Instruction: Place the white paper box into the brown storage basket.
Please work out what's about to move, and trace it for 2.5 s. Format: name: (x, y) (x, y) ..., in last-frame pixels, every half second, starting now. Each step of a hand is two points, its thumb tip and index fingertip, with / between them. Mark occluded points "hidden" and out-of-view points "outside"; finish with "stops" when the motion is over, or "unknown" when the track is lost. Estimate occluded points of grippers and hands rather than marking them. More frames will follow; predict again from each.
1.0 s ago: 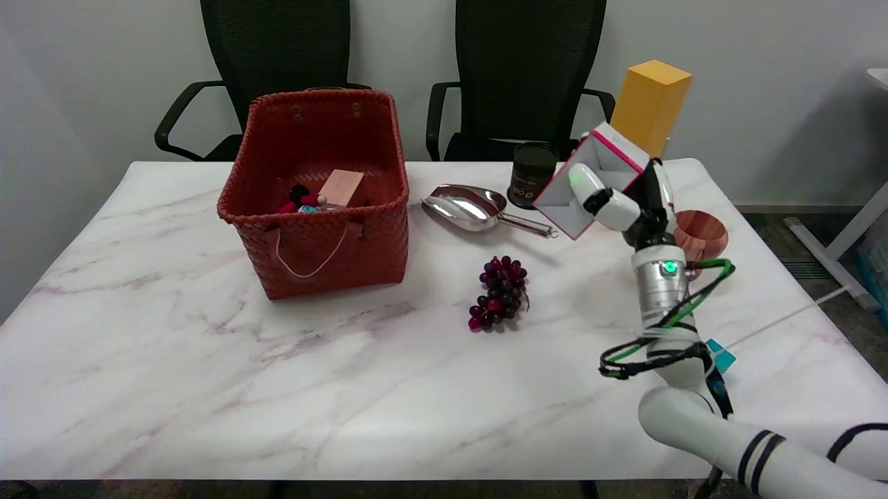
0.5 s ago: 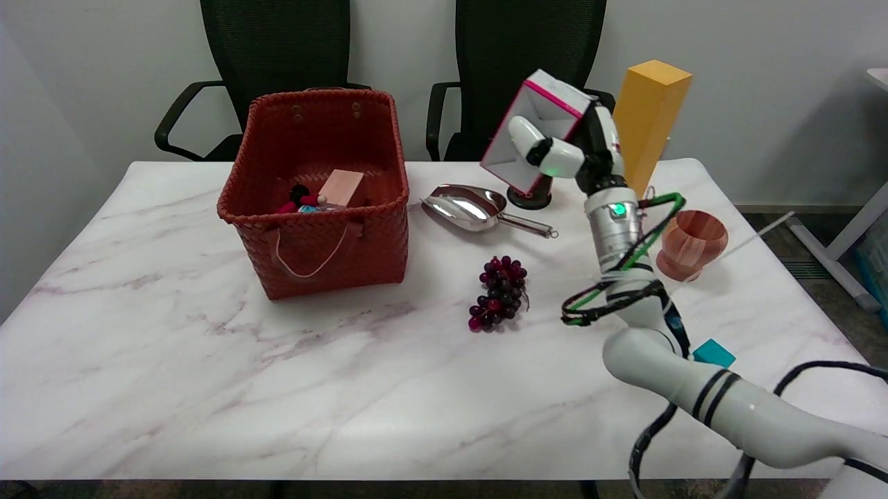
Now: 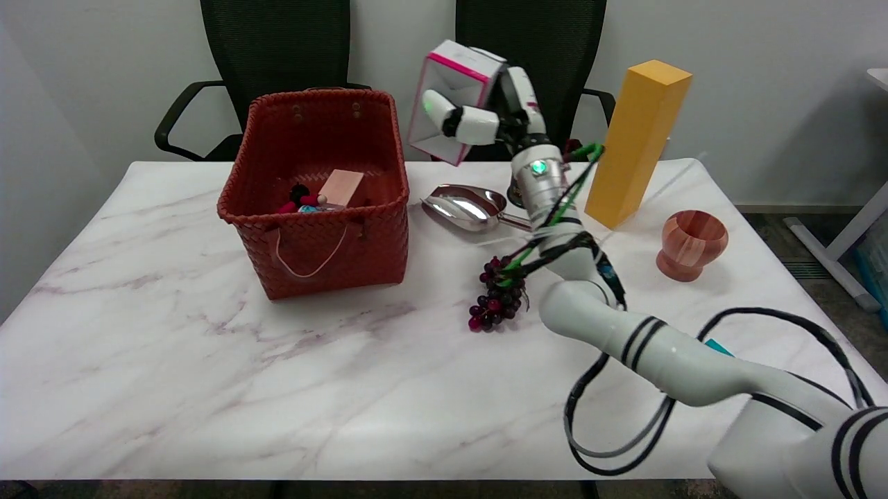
white paper box with pink trim: (455, 103) (367, 101) (301, 130) (296, 184) (293, 212) (293, 212)
white five-fingered robot hand: (426, 96)/(475, 51) (336, 102)/(373, 47) (272, 139)/(301, 73) (265, 184)/(287, 64) (277, 184)/(315, 64) (372, 116)/(410, 22)

